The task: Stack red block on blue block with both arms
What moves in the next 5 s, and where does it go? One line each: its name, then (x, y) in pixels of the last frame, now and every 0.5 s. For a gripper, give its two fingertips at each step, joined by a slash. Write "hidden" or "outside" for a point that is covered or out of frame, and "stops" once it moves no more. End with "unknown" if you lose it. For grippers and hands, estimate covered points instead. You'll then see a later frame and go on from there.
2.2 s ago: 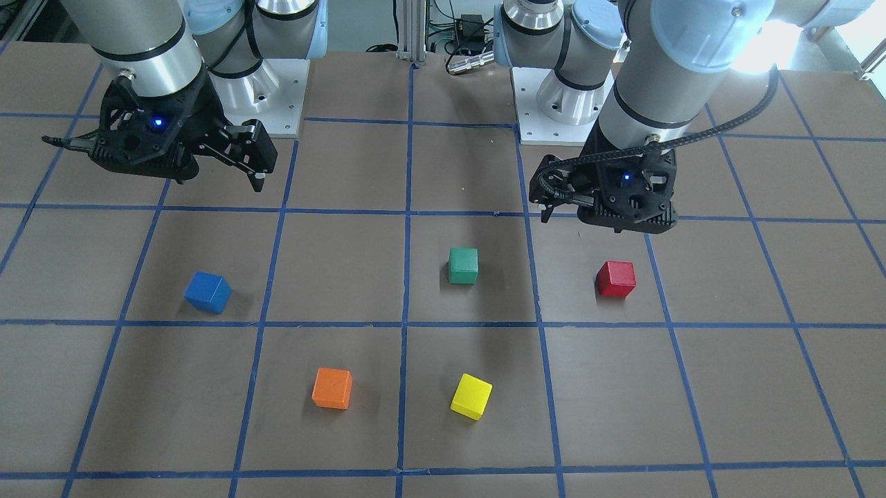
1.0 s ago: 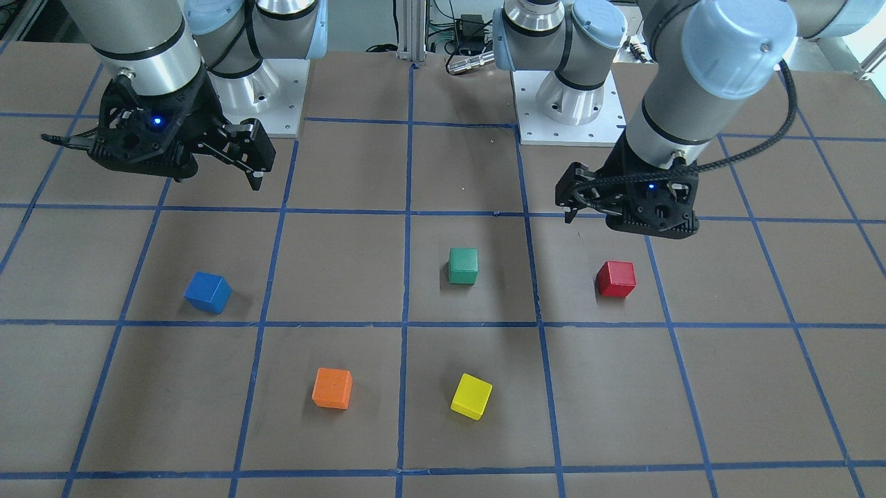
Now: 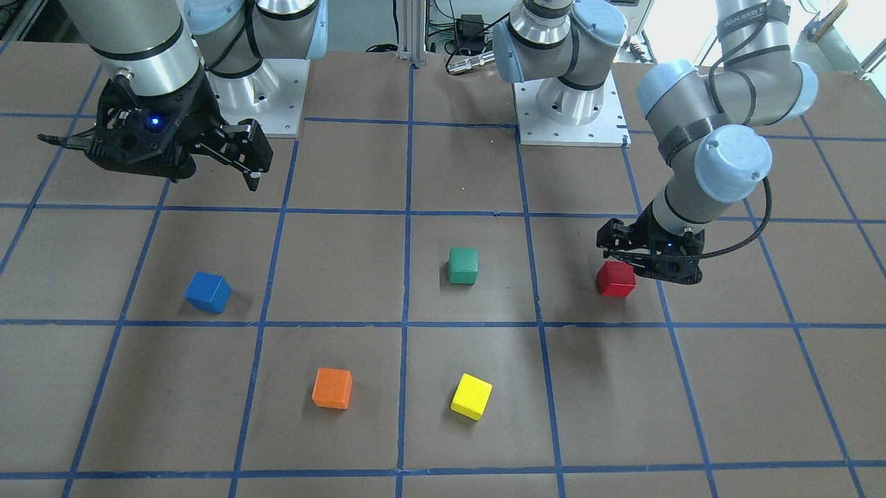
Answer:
red block: (616, 279) (616, 279) (615, 280) (599, 285) (584, 290) (523, 284) (428, 269) (390, 270) (384, 280) stops
robot's left gripper: (658, 262)/(608, 253) (645, 267)/(599, 260) (640, 273)/(597, 268) (637, 277)/(610, 274) (628, 283)/(598, 280) (529, 277)/(497, 274) (429, 255)/(399, 252) (400, 263)/(370, 261) (396, 276)/(368, 274) (409, 268)/(359, 266) (465, 251)/(408, 252)
robot's right gripper: (253, 185)/(183, 177) (253, 185)/(182, 177) (253, 184)/(183, 177) (253, 184)/(183, 177) (253, 184)/(182, 176) (250, 184)/(179, 176) (242, 185)/(171, 177) stops

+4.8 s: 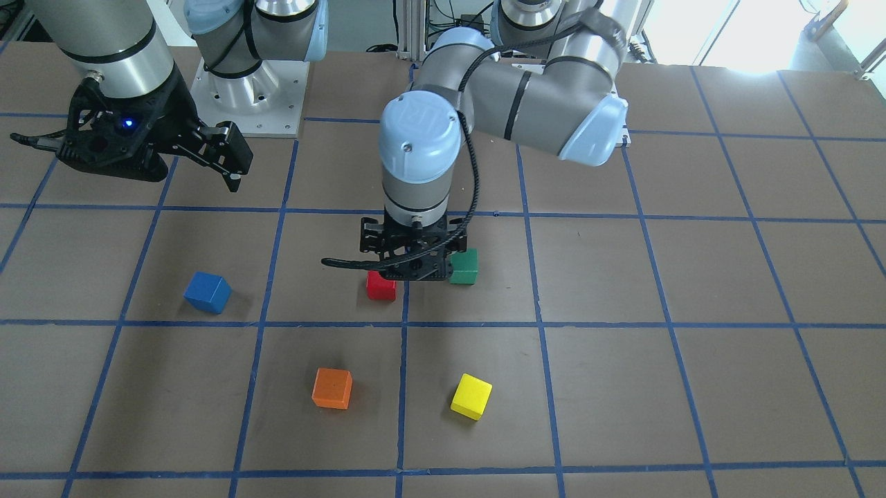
red block: (382, 282) (382, 282) (382, 282) (382, 282) (382, 282) (382, 282) (382, 282) (382, 282) (382, 282) (376, 283) (327, 276)
robot's left gripper: (440, 257)/(385, 257) (481, 247)/(422, 249) (462, 244)/(401, 245) (535, 216)/(468, 215) (627, 203)/(561, 195) (627, 206)/(565, 199) (633, 211)/(571, 206) stops
robot's right gripper: (234, 186)/(164, 176) (235, 183)/(165, 174) (239, 184)/(169, 176) (258, 190)/(192, 183) (330, 218)/(271, 211) (375, 239)/(322, 233) (406, 264)/(356, 258) (405, 272)/(357, 265) (403, 280)/(359, 274) (393, 282)/(364, 278) (343, 272)/(312, 265)

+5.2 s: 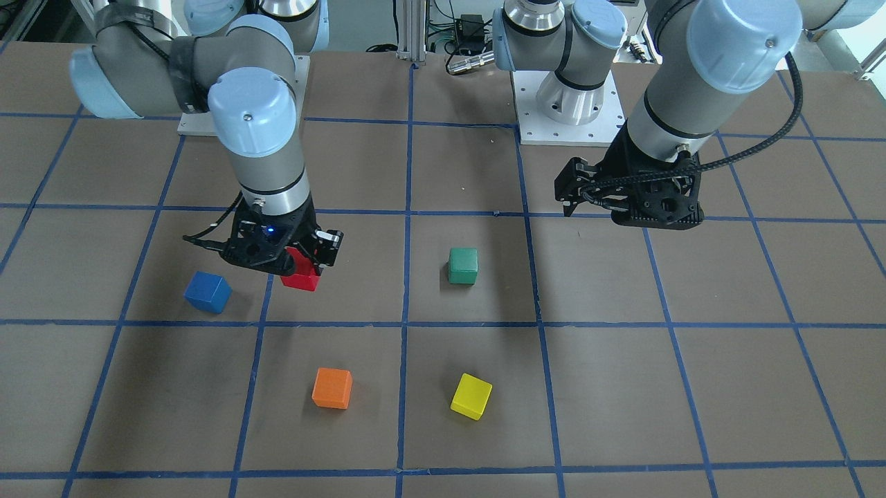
red block: (300, 271) (240, 264) (179, 257) (158, 255) (160, 259) (167, 265) (176, 269) (185, 272) (194, 275) stops
robot's left gripper: (630, 215)/(569, 211) (625, 219)/(564, 215) (619, 223)/(559, 218) stops
robot's right gripper: (307, 271)/(275, 264) (235, 263)/(201, 256) (190, 256)/(155, 250) (179, 256)/(144, 250) (173, 255)/(139, 249) (183, 259)/(151, 254) (196, 275)/(165, 269) (203, 276)/(174, 270) (208, 277)/(179, 271) (212, 277)/(174, 270) (199, 272)/(146, 262)

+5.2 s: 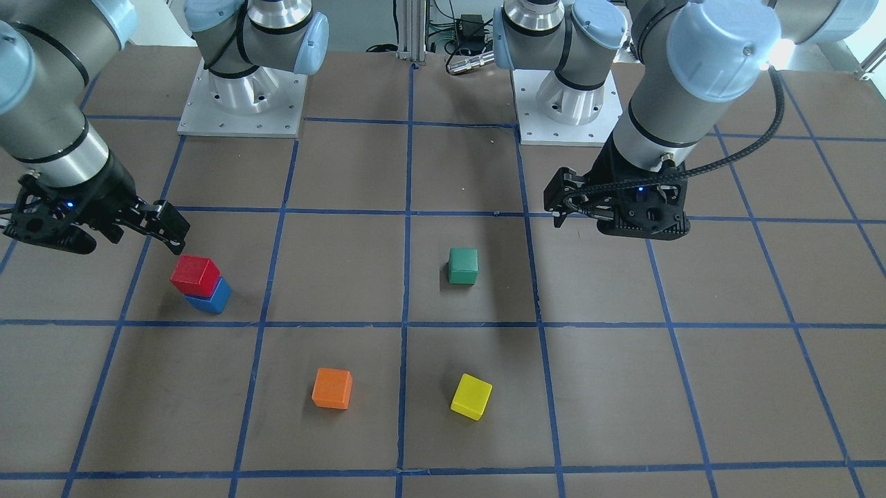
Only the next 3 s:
robot's right gripper: (182, 253)/(125, 243) (173, 204)/(109, 197) (162, 132)/(88, 129) (156, 96)/(79, 93) (175, 63)/(95, 62) (173, 72)/(91, 72) (169, 118)/(89, 117)

